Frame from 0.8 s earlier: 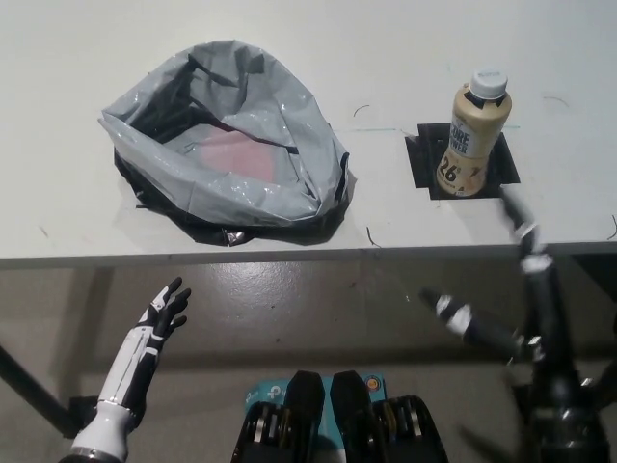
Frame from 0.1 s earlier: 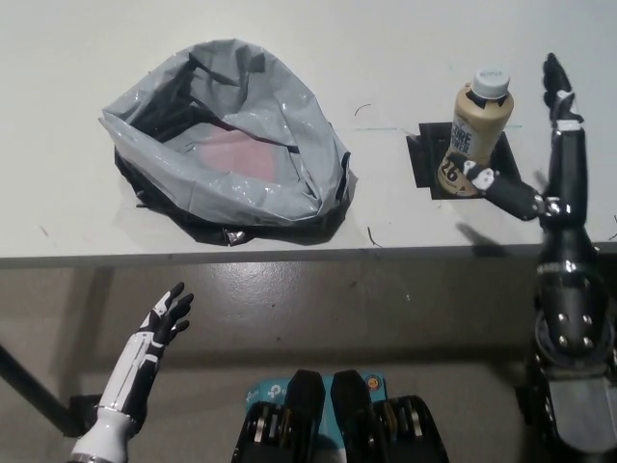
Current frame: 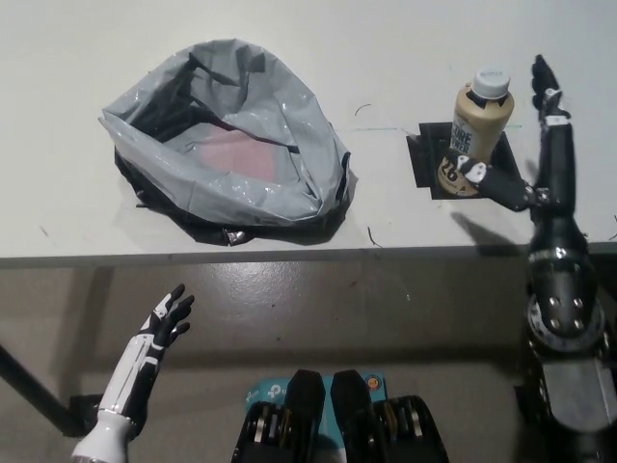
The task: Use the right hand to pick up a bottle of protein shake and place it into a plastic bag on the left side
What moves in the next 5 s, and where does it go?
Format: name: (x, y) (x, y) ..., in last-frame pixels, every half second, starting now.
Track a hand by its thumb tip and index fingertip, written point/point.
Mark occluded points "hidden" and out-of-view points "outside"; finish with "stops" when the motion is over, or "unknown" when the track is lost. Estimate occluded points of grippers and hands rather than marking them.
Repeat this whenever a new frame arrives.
tan protein shake bottle: (474, 134) (474, 134) (488, 123) (477, 77) (382, 32) (241, 66) (170, 102) (197, 129) stops
left hand: (189, 310)/(183, 286) (191, 314)/(184, 290) (191, 311)/(185, 287) (192, 306)/(185, 282) (193, 301)/(188, 277) (197, 299)/(192, 275) (201, 293)/(196, 268) (202, 293)/(198, 269) (201, 298)/(197, 273) (200, 299)/(196, 275) (198, 285)/(194, 260)
right hand: (445, 152)/(539, 56) (443, 142)/(507, 60) (466, 115)/(513, 78) (458, 61)/(495, 53) (356, 29)/(391, 2) (213, 84)/(238, 17) (140, 129)/(146, 46) (166, 131)/(150, 32) (195, 79)/(212, 0) (314, 113)/(352, 0) (420, 269)/(479, 150)

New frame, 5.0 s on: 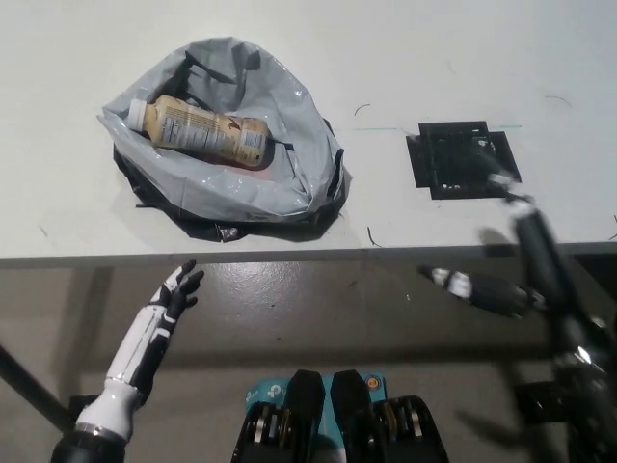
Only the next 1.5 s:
left hand: (198, 285)/(194, 260) (197, 266)/(192, 241) (194, 293)/(189, 268) (194, 307)/(189, 282)
right hand: (420, 269)/(479, 150) (459, 303)/(511, 224) (443, 334)/(484, 264) (414, 370)/(450, 290)

